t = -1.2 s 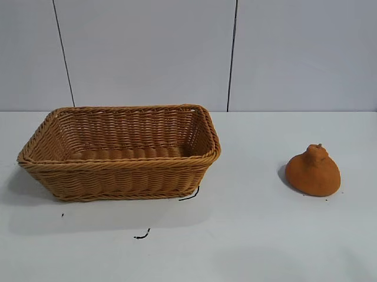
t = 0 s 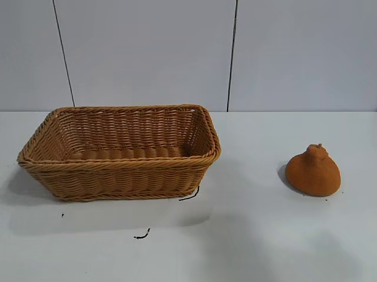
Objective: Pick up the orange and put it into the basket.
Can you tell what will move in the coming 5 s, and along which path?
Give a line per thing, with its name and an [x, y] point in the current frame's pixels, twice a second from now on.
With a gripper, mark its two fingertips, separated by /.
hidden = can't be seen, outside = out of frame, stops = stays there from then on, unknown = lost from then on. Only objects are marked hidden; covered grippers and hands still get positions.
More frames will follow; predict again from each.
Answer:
orange with knobby top: [313, 172] [313, 172] [313, 172] [313, 172] [316, 161] [292, 134] [244, 92] [197, 50] [148, 90] [140, 126] [142, 148]
black robot gripper: outside outside outside [289, 169]/[339, 168] [302, 163]/[333, 156] [284, 139]/[305, 128] [236, 98]/[258, 86] [188, 56]/[211, 44] [141, 95]/[162, 84] [127, 132]/[153, 121] [132, 92]/[177, 83]

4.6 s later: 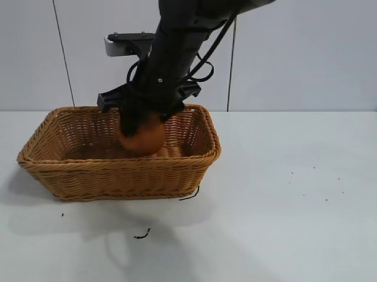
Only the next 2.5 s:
orange with knobby top: [141, 131] [142, 152] stops
black robot gripper: [127, 137]/[154, 126] [133, 80]/[183, 73] [234, 67]/[282, 62] [303, 75]/[355, 74] [341, 108]/[376, 107] outside

